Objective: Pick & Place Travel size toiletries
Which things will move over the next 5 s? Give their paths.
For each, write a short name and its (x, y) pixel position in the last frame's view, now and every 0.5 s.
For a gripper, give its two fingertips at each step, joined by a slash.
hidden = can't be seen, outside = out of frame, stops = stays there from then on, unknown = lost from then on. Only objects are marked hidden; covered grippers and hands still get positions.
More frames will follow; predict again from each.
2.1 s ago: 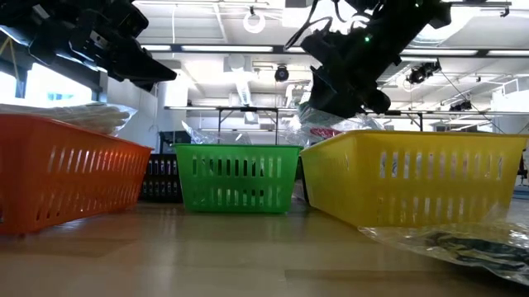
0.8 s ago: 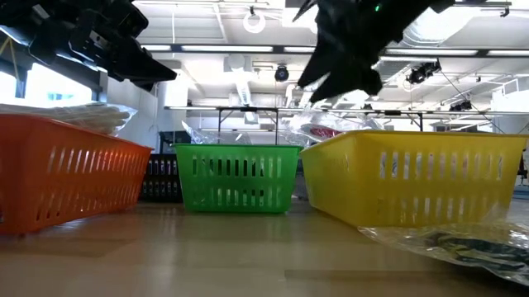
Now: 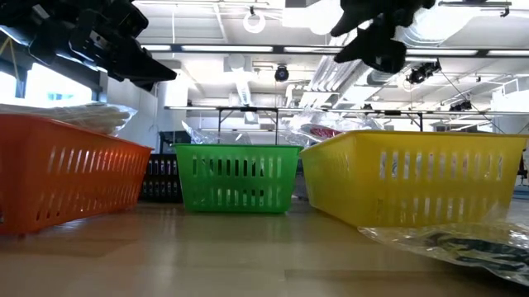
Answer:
robot's right gripper: (333, 36)/(336, 58) (371, 13)/(376, 44) outside/(448, 17) outside/(479, 14) outside/(467, 0) outside/(446, 6) (431, 10)/(447, 46) (477, 8)/(500, 59) outside outside outside

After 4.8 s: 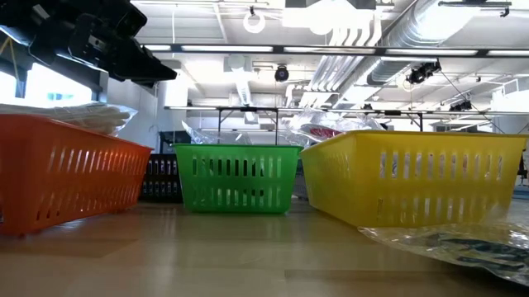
clear bag with black item: (471, 249) (471, 249) (471, 249) (471, 249) (471, 249) (470, 248) (470, 246) (459, 257) (438, 237) (447, 253) (447, 257)

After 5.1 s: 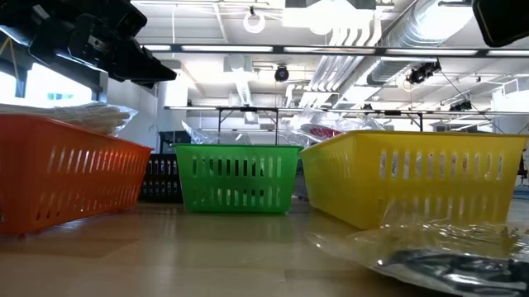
clear bag with black item: (446, 257) (443, 258) (443, 258) (443, 258) (441, 258) (431, 252) (428, 240) (423, 247) hidden hidden (241, 21)

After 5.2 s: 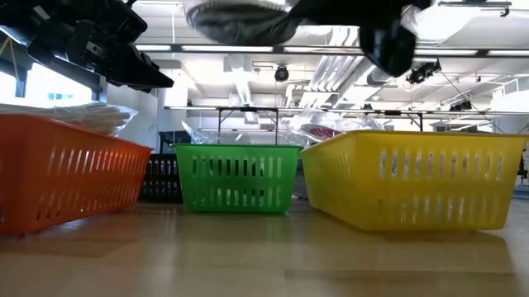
clear bag with black item: (241, 21) (239, 28) (235, 52) (235, 84) (239, 117) (235, 129) (231, 144) stops
robot's right gripper: (298, 14)/(298, 14) (283, 35)/(283, 35) (266, 45)/(266, 45) (273, 72)/(274, 72) (274, 110)/(275, 109) (266, 120)/(274, 120) (254, 101)/(265, 106) (256, 84)/(262, 89) (263, 106)/(265, 106) (260, 121)/(260, 121) (262, 131)/(262, 131)

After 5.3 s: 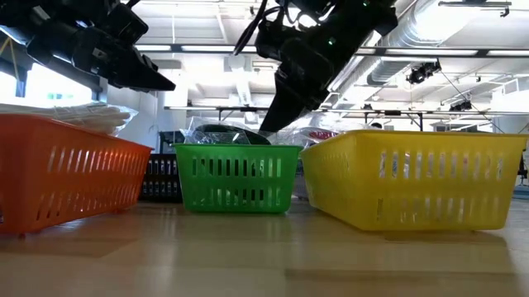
clear bag with black item: (231, 144) (231, 144) (232, 144) (232, 144) (233, 145) (234, 150) (237, 169) stops
yellow plastic basket: (411, 179) (411, 179) (411, 179) (412, 179) (414, 179) (418, 179) (428, 180) stops
clear bag with red-labelled toiletries: (323, 134) (323, 134) (323, 134) (324, 134) (326, 134) (328, 134) (335, 134) stops
robot's right gripper: (263, 133)/(263, 133) (265, 135)/(265, 135) (273, 132)/(273, 132) (259, 108)/(259, 108) (261, 130)/(261, 130) (271, 148)/(271, 148) (251, 103)/(251, 103) (249, 101)/(249, 101) (290, 91)/(290, 91) (316, 88)/(316, 88) (343, 83)/(343, 83)

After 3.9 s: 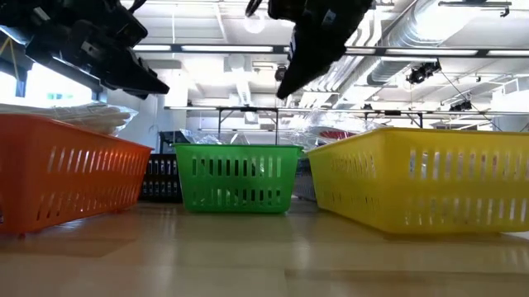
robot's left gripper: (167, 89)/(167, 89) (166, 89)/(166, 89) (167, 88)/(167, 88) (166, 89)/(166, 89) (173, 80)/(173, 80) (166, 42)/(166, 42) (168, 22)/(168, 22) (150, 8)/(150, 8) (92, 44)/(92, 44) outside outside
robot's right gripper: (283, 96)/(283, 97) (313, 86)/(313, 86) (336, 75)/(336, 75) (354, 103)/(354, 103) (342, 86)/(342, 86) (344, 81)/(344, 81) (346, 78)/(346, 78) (348, 76)/(348, 76) stops

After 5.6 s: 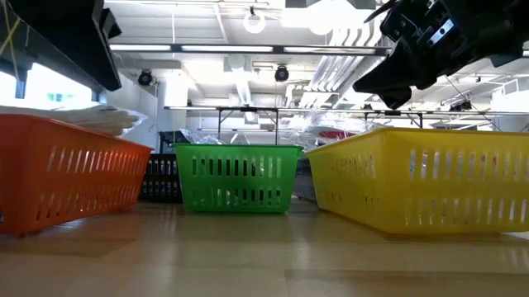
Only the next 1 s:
robot's left gripper: (114, 87)/(114, 87) (120, 136)/(120, 136) (140, 146)/(140, 146)

